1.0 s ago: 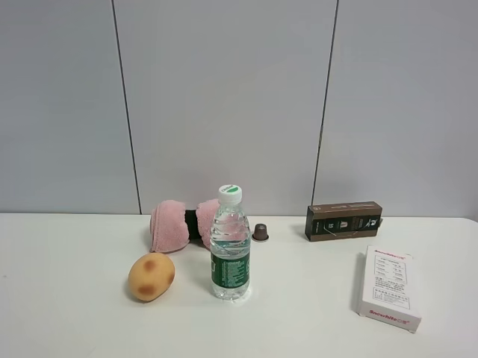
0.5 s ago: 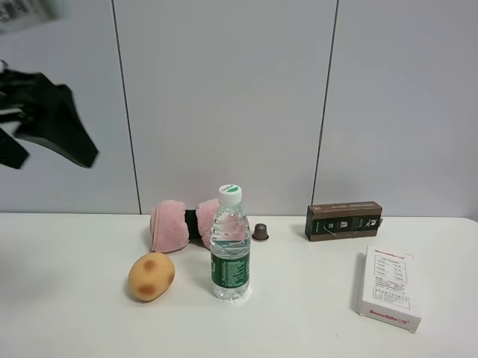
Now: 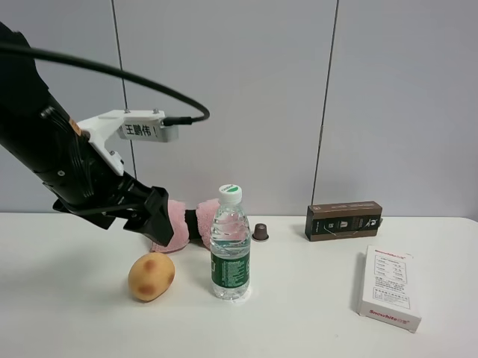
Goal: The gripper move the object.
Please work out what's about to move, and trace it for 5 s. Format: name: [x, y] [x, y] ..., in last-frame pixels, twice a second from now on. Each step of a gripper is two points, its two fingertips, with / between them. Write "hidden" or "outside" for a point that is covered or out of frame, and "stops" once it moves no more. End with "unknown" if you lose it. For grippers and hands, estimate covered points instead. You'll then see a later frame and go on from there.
yellow potato with brown spots: [152, 277] [152, 277] [152, 277] [151, 277] [150, 277] [145, 237] [144, 69] [214, 127] [284, 186] [310, 231] [309, 255]
black robot gripper: [106, 229]/[165, 246] [121, 250]/[175, 272] [122, 264]/[174, 287] [134, 265]/[172, 281] [137, 265]/[156, 276] [129, 224]/[145, 231] [124, 57]/[143, 67] [197, 114]/[213, 125] [271, 172]/[284, 183] [300, 218]/[311, 228] [299, 233]/[315, 244]

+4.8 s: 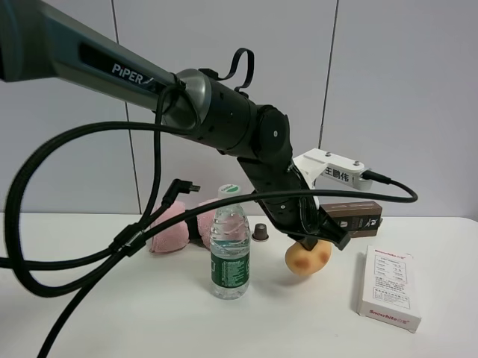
yellow potato with brown spots: [308, 253] [309, 258] [309, 262] [310, 267] stops
black robot gripper: [300, 241]/[309, 251] [298, 220]/[323, 234] [297, 199]/[336, 217] [296, 178]/[350, 200] [197, 100]/[245, 113] [79, 108]/[123, 116] [0, 126]/[7, 133] outside outside outside outside

